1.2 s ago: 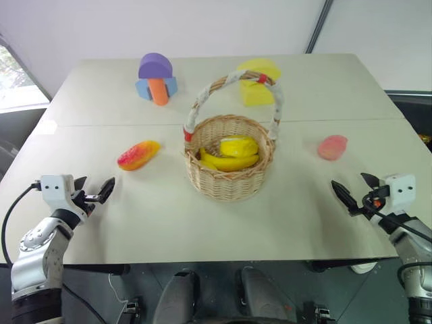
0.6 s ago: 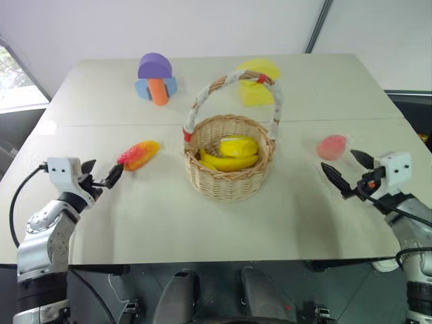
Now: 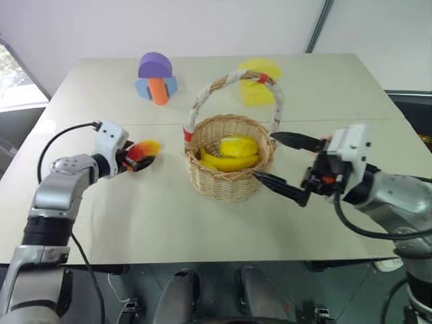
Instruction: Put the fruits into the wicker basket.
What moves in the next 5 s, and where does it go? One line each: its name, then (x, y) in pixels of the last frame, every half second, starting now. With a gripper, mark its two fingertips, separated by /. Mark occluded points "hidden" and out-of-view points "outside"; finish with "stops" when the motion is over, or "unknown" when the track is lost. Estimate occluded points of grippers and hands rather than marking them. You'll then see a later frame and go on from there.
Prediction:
red and yellow mango: (138, 155) (139, 153) (154, 149) (232, 149) (238, 163) (238, 163) (238, 162) (241, 162) (242, 163) (240, 163) (244, 161)
pink peach: hidden (332, 147) hidden (332, 147) (332, 147) (332, 147) (324, 141) (278, 133) (244, 138) (241, 140) (248, 139)
left gripper: (135, 142)/(155, 157) (135, 143)/(152, 158) (151, 140)/(166, 152) (228, 134)/(244, 155) (239, 134)/(259, 161) (238, 148)/(258, 175) (219, 145)/(238, 171) (187, 140)/(205, 164) (186, 142)/(204, 166) (193, 141)/(212, 165) (198, 141)/(217, 166)
right gripper: (251, 171)/(269, 134) (241, 173)/(260, 138) (259, 167)/(279, 136) (287, 155)/(311, 131) (313, 137)/(343, 127) (322, 141)/(345, 137) (312, 138)/(334, 129) (265, 136)/(285, 119) (240, 152)/(259, 128) (256, 135)/(281, 119) (271, 121)/(286, 118)

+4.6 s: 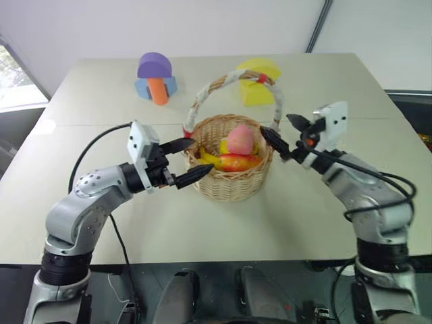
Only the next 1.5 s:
red and yellow mango: (240, 163) (245, 160) (329, 132) (334, 132)
pink peach: (240, 140) (250, 139) (335, 113) (322, 112)
wicker basket: (231, 147) (240, 144) (335, 119) (339, 120)
yellow banana: (227, 162) (230, 159) (320, 130) hidden
yellow starfruit: (239, 146) (242, 146) (341, 129) (344, 128)
left gripper: (196, 140)/(214, 165) (198, 142)/(218, 166) (210, 138)/(229, 163) (192, 143)/(211, 162)
right gripper: (260, 126)/(286, 115) (274, 120)/(286, 119) (379, 113)/(389, 112) (383, 124)/(411, 122)

